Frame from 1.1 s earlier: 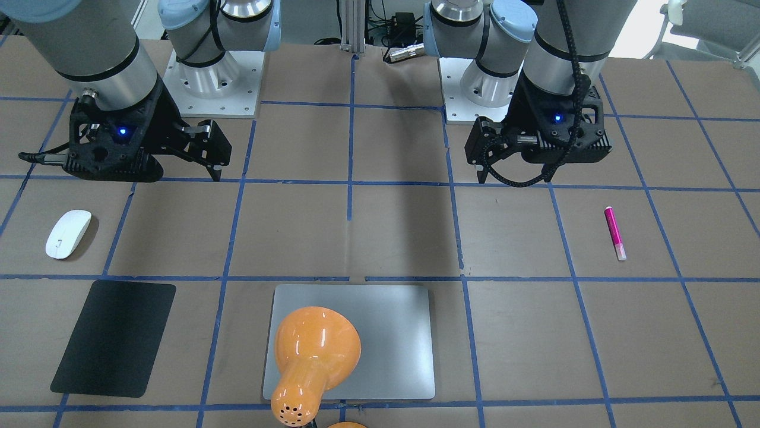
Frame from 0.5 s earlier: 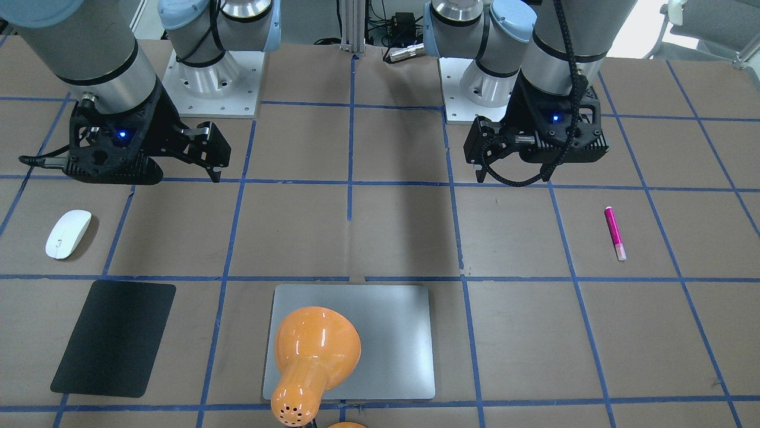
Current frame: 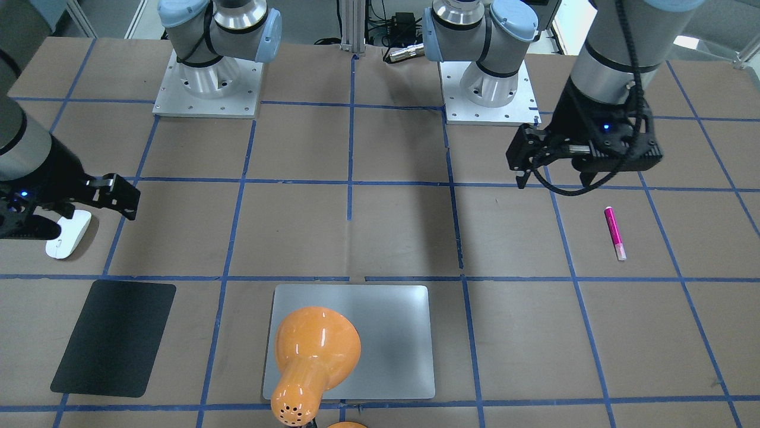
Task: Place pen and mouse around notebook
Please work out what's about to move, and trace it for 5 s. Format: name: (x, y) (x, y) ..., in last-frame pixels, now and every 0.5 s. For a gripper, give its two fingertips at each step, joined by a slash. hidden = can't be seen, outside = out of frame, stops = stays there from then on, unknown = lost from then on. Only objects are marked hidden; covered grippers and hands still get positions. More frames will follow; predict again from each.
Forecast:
white computer mouse: (69, 234) (69, 234) (69, 234) (69, 234) (66, 240) (63, 246) (78, 270) (115, 312) (123, 320) (127, 326) (127, 326)
pink pen: (615, 234) (615, 234) (615, 234) (615, 234) (615, 235) (614, 236) (587, 241) (507, 247) (414, 244) (357, 241) (354, 240)
robot's left gripper: (578, 183)/(520, 184) (652, 192)/(600, 189) (653, 216)/(611, 211) (637, 230)/(600, 225) (627, 234)/(600, 230) (621, 235)/(614, 234) (598, 240)/(592, 242) (500, 245)/(495, 250) (394, 230)/(392, 236) (348, 244)/(347, 251) (345, 238)/(344, 245)
robot's right gripper: (134, 214)/(77, 213) (83, 238)/(34, 234) (81, 239)/(36, 235) (89, 239)/(45, 237) (90, 239)/(49, 237) (76, 237)/(47, 236) (96, 273)/(63, 272) (136, 320)/(104, 319) (142, 326)/(110, 325) (140, 331)/(91, 328) (159, 301)/(101, 301)

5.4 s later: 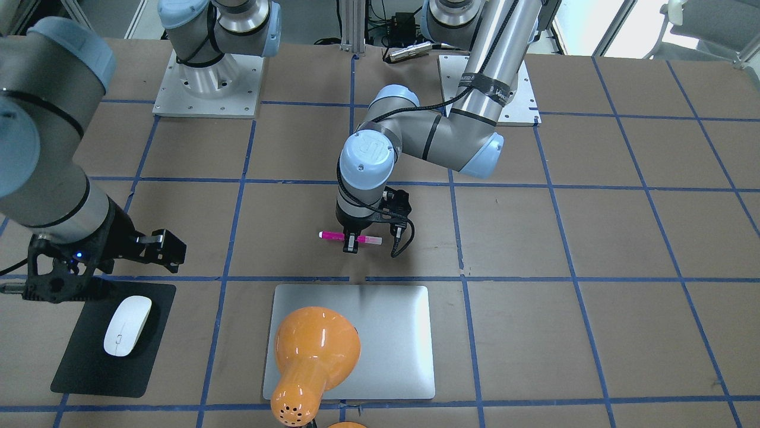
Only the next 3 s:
robot's left gripper: (351, 236)/(350, 243) (357, 226)/(353, 254) (408, 194)/(380, 227) (496, 176)/(448, 189) (545, 165)/(491, 170) stops
robot's right gripper: (181, 256)/(121, 256) (212, 180)/(149, 181) (213, 152)/(148, 154) (214, 155)/(149, 157) (213, 157)/(149, 159) (213, 158)/(149, 160) (217, 161)/(153, 163)

